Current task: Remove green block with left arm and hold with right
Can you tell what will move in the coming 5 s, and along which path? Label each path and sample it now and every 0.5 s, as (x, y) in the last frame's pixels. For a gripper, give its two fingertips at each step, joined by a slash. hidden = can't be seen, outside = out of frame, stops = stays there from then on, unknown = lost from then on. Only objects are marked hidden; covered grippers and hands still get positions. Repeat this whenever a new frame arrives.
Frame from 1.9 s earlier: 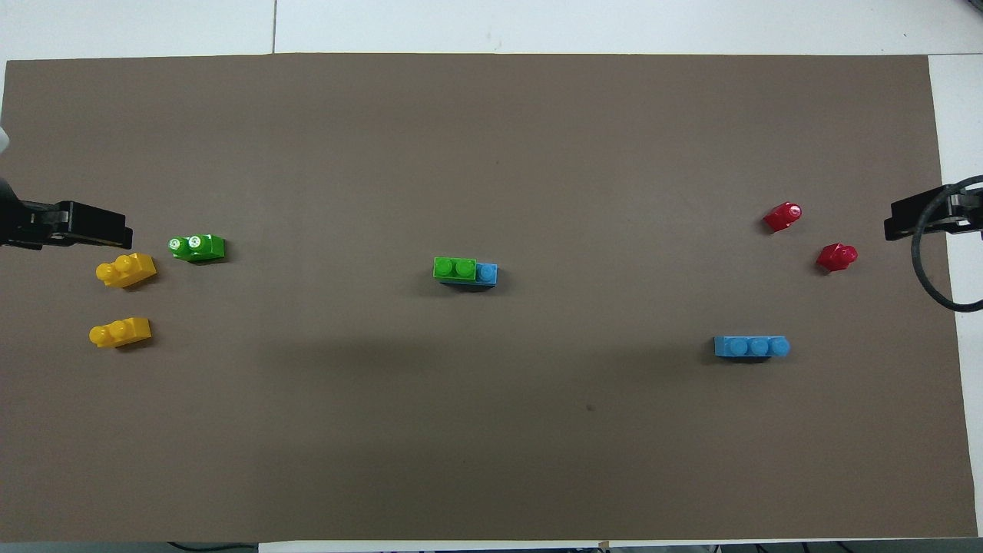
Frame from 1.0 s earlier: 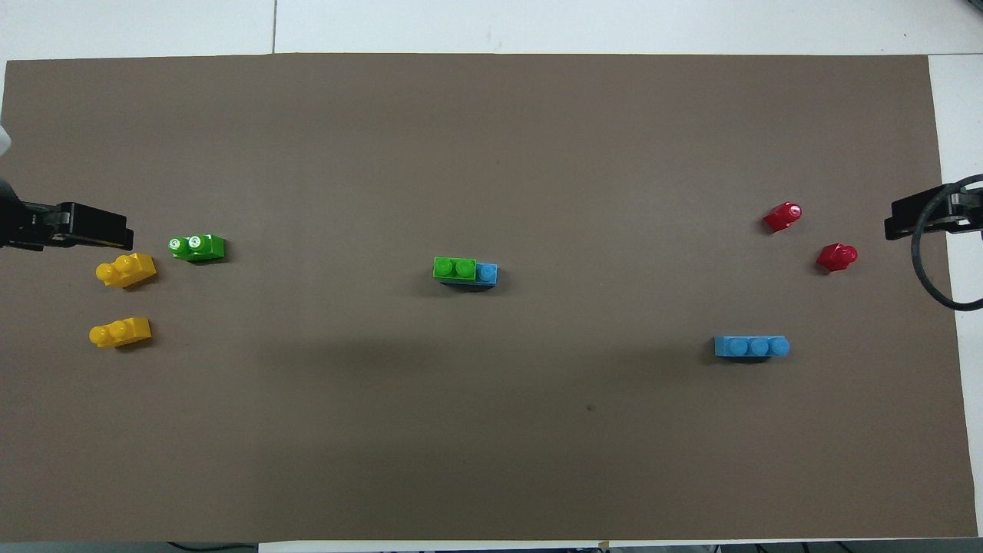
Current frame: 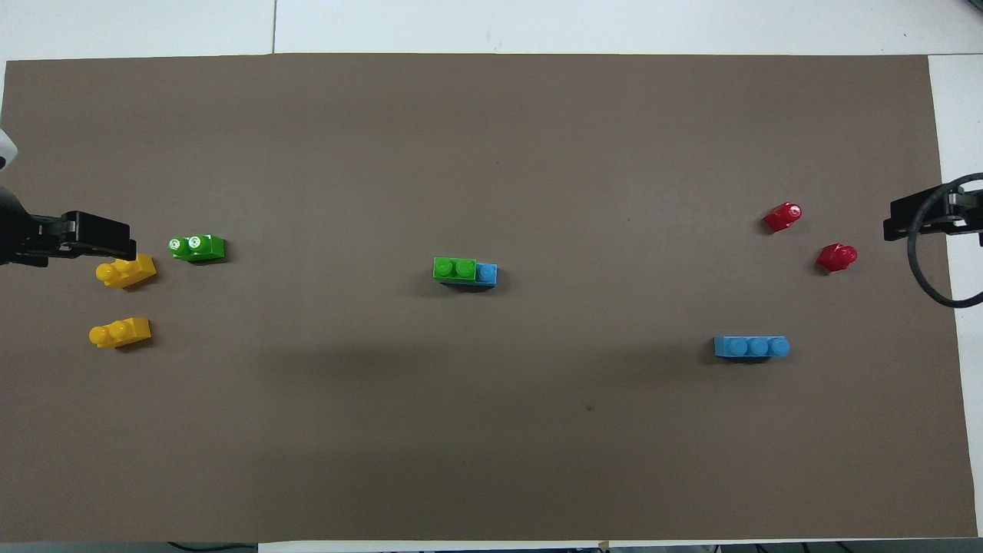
robot's left gripper: (128, 248)/(45, 257) (154, 237)/(74, 263) (176, 223)/(111, 272) (188, 216)/(136, 280) (258, 224)/(217, 297) (298, 237)/(266, 309) (345, 226)/(326, 295) (388, 217)/(386, 282) (388, 216)/(390, 281) (389, 216)/(391, 281) (407, 228)/(409, 291)
robot's right gripper: (981, 237)/(891, 232) (960, 259)/(877, 226) (838, 297)/(802, 222) (725, 299)/(706, 229) (643, 284)/(635, 218) (598, 294)/(591, 231) (558, 295)/(555, 235) (531, 301)/(529, 243) (513, 303)/(513, 248) (508, 303)/(508, 249) (497, 303)/(497, 249)

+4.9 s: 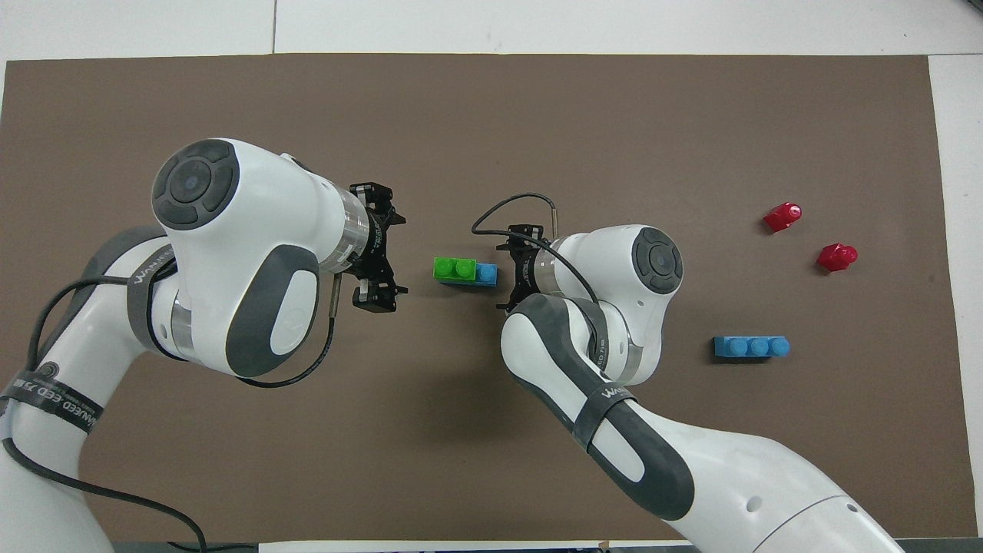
light green two-stud block: (455, 269) (455, 269) (455, 269) (455, 269) (456, 272) (456, 272) (456, 272) (456, 271) (456, 268) (431, 273) (370, 318)
long blue block: (467, 275) (467, 275) (467, 275) (467, 275) (468, 272) (468, 272) (468, 272) (468, 272) (468, 272) (471, 269) (483, 249)
robot's left gripper: (400, 224)/(403, 287) (408, 232)/(411, 293) (406, 232)/(412, 293) (412, 235)/(420, 295) (442, 252)/(447, 308) (446, 250)/(453, 306) (450, 250)/(457, 305) (453, 256)/(459, 299) (454, 256)/(457, 277) (410, 262)/(408, 285) (353, 316)/(336, 335)
robot's right gripper: (500, 303)/(499, 250) (489, 302)/(489, 249) (486, 303)/(486, 251) (485, 297)/(485, 254) (483, 281)/(483, 261) (483, 281)/(483, 261) (483, 281)/(483, 261) (483, 281)/(483, 262) (483, 281)/(483, 262) (483, 281)/(483, 262) (505, 251)/(505, 231)

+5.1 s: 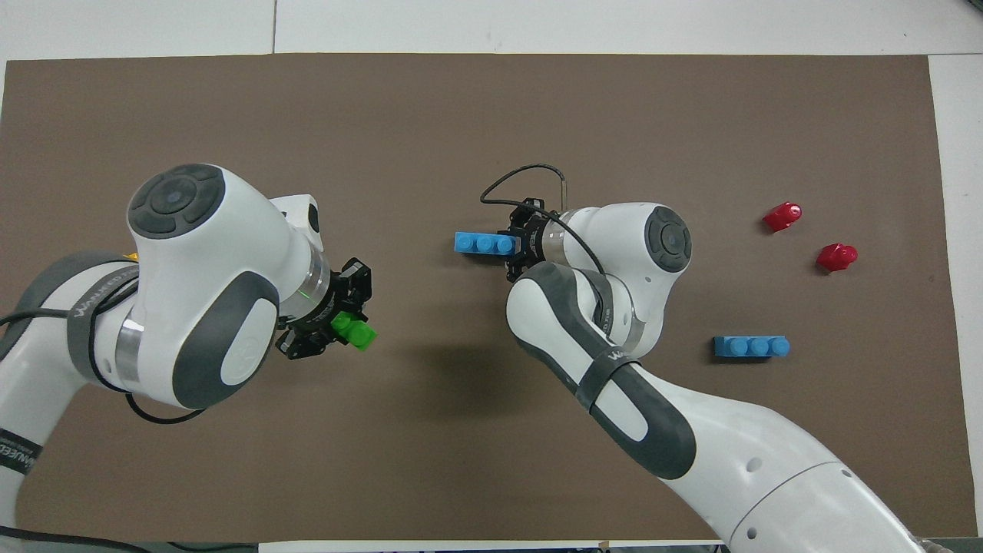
light green two-stud block: (353, 330) (210, 330) (192, 340) (198, 333) stops
long blue block: (487, 244) (583, 223) (647, 244) (697, 254) (708, 260) (707, 268) stops
robot's left gripper: (327, 319)/(308, 336) (217, 316)/(194, 323) (200, 334)/(177, 336) (209, 326)/(187, 327) (212, 328)/(191, 329) (219, 327)/(183, 328) (188, 295)/(126, 298) (135, 284)/(61, 287) (127, 267)/(47, 272) (129, 238)/(51, 243) (140, 239)/(60, 242)
robot's right gripper: (517, 240)/(518, 219) (597, 230)/(595, 209) (659, 258)/(657, 238) (716, 267)/(715, 247) (719, 276)/(716, 256) (719, 277)/(715, 258) (722, 289)/(713, 246) (743, 274)/(732, 217) (780, 238)/(764, 174) (827, 223)/(778, 175) (890, 228)/(814, 219)

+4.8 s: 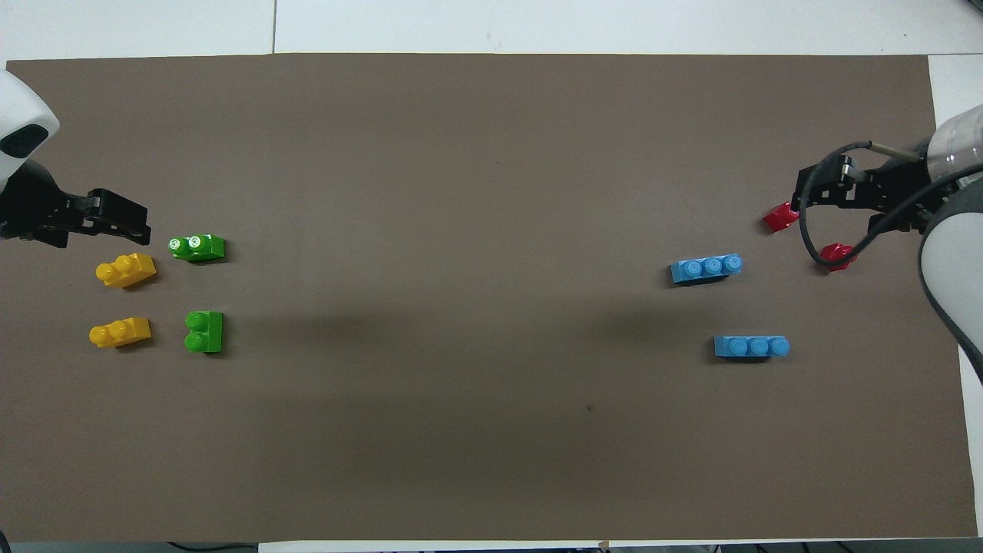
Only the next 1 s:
robot's right gripper: (871, 223)/(798, 203) (922, 240)/(840, 243) (936, 242)/(850, 246)

